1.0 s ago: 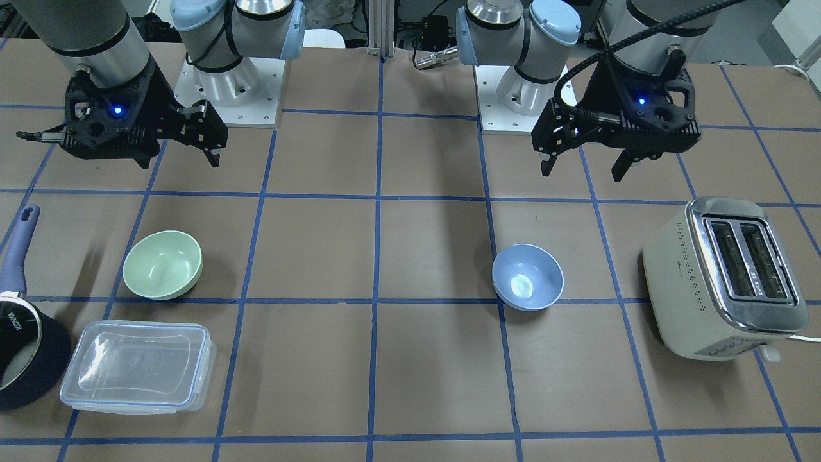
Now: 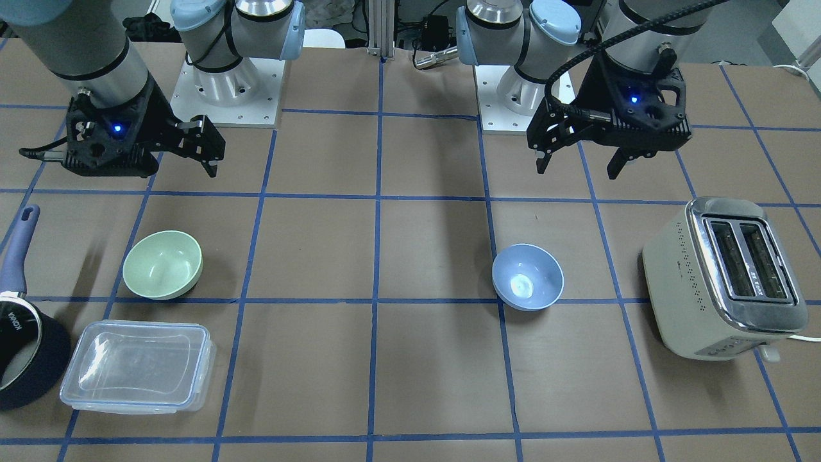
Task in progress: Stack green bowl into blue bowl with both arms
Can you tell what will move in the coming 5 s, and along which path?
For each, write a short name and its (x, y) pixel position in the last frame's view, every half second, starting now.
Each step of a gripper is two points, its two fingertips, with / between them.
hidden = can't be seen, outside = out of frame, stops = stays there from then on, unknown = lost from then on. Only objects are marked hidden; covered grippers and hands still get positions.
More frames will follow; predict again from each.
green bowl: (163, 264) (163, 264) (163, 264) (163, 264) (164, 259) (163, 254) (157, 254) (150, 254) (153, 253) (218, 248) (283, 242)
blue bowl: (527, 277) (527, 277) (527, 277) (527, 277) (523, 279) (509, 280) (462, 276) (416, 272) (374, 269) (371, 271) (369, 273)
robot's left gripper: (606, 175)/(541, 170) (586, 195)/(528, 191) (543, 260)/(494, 257) (517, 273)/(475, 270) (504, 281)/(492, 281) (471, 281)/(467, 281) (392, 276)/(389, 276) (354, 272)/(351, 272) (358, 271)/(343, 272) (428, 278)/(375, 277) (528, 247)/(468, 244)
robot's right gripper: (210, 173)/(148, 173) (128, 206)/(65, 205) (125, 241)/(69, 245) (154, 252)/(106, 259) (157, 260)/(120, 266) (144, 262)/(139, 262) (130, 262)/(128, 262) (118, 262)/(115, 263) (119, 263)/(116, 263) (143, 262)/(141, 262) (229, 251)/(227, 252)

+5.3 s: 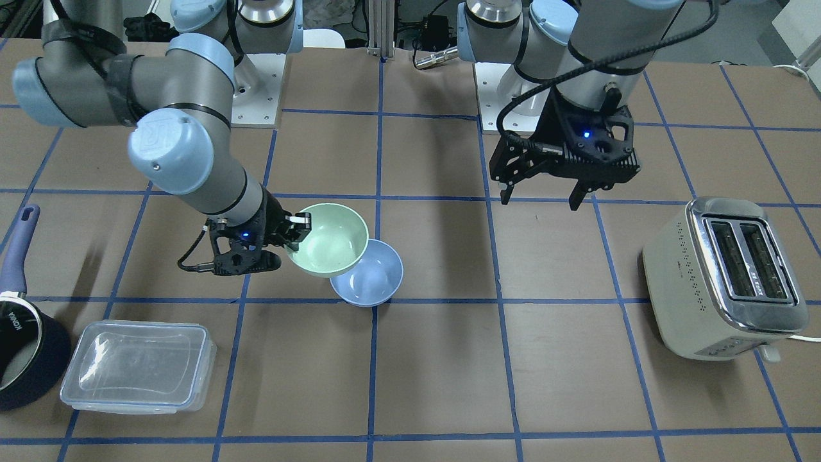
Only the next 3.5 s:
green bowl: (327, 239) (342, 252) (358, 265) (366, 272) stops
robot's left gripper: (567, 207)/(505, 202) (582, 168)/(520, 161) (603, 168)/(541, 163) (608, 146)/(545, 143) (610, 137)/(547, 135) (616, 150)/(553, 151) (622, 165)/(558, 166) (620, 168)/(556, 169)
robot's right gripper: (293, 245)/(290, 246) (326, 260)/(324, 260) (345, 267)/(336, 269) (327, 277)/(286, 282) (236, 232)/(178, 229) (213, 185)/(150, 181) (216, 164)/(151, 160) (215, 150)/(150, 147)

